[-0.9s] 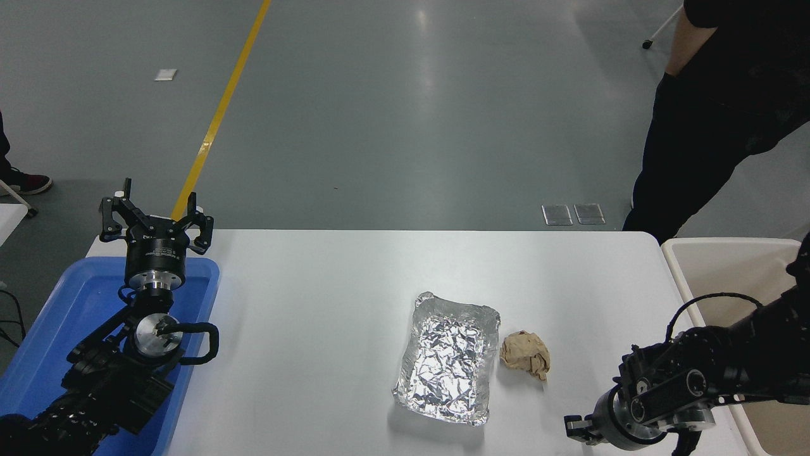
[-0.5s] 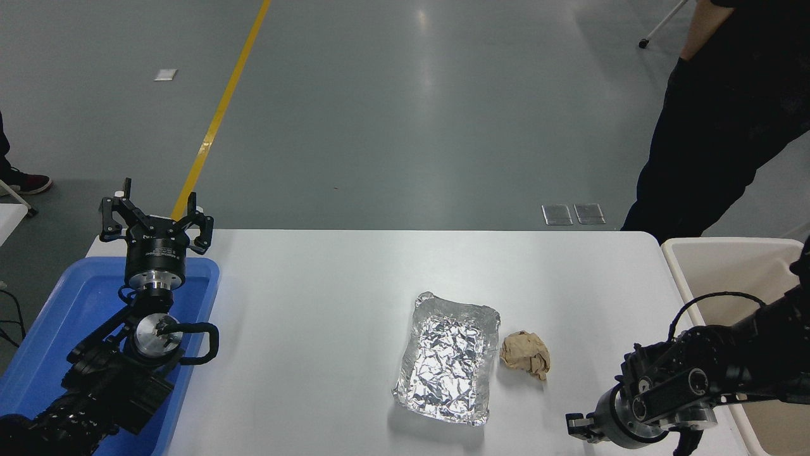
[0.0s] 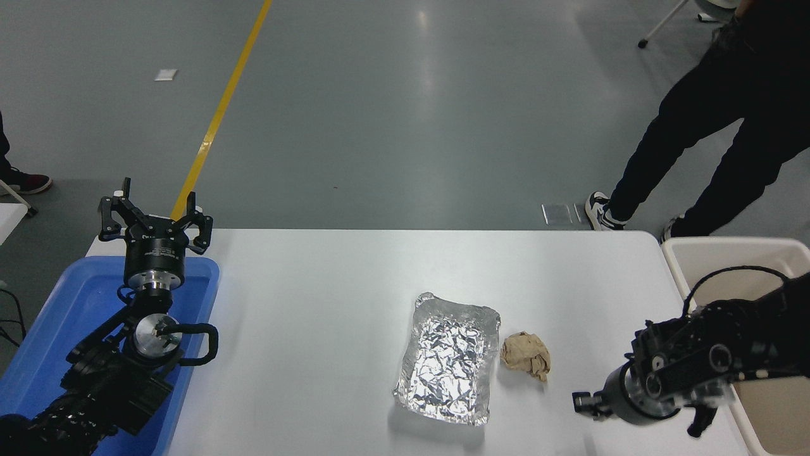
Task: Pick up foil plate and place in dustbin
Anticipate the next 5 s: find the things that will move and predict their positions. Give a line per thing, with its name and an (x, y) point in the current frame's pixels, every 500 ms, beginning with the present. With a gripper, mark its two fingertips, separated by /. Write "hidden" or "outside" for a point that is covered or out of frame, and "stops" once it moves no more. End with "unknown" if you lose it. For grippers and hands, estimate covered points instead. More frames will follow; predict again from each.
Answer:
robot's right gripper: (600, 411)/(600, 411) (603, 308)/(668, 316) (564, 230)/(637, 233) (480, 233)/(552, 232) (450, 255)/(518, 255) (452, 321)/(511, 323) (477, 353)/(532, 358) (465, 363)/(518, 374) (459, 363)/(508, 378) (472, 360)/(504, 372) (488, 368)/(488, 368)

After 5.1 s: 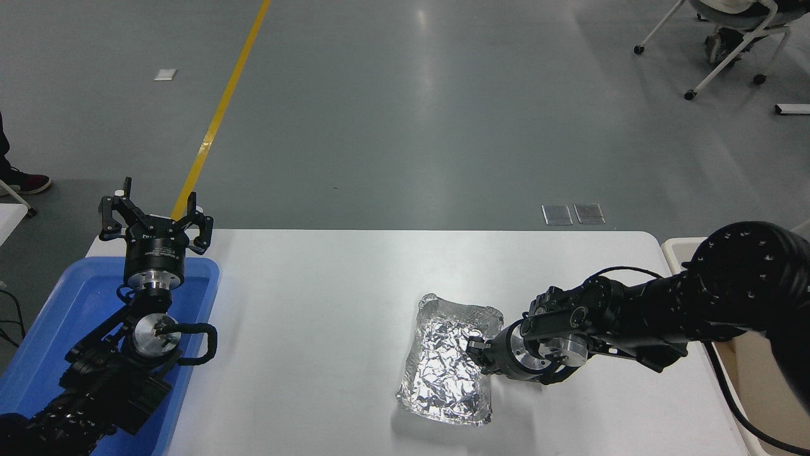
silver foil tray: (451, 360) (460, 336) (495, 276) (543, 241) (686, 235) (792, 266) (803, 315) (768, 362) (739, 400) hidden hidden
robot's right gripper: (488, 368)/(488, 368) (498, 342)/(498, 342) (543, 248)/(543, 248) (589, 227)/(589, 227) (773, 215)/(773, 215) outside outside outside (791, 308)/outside (672, 264)/(737, 265) (585, 288)/(653, 289)

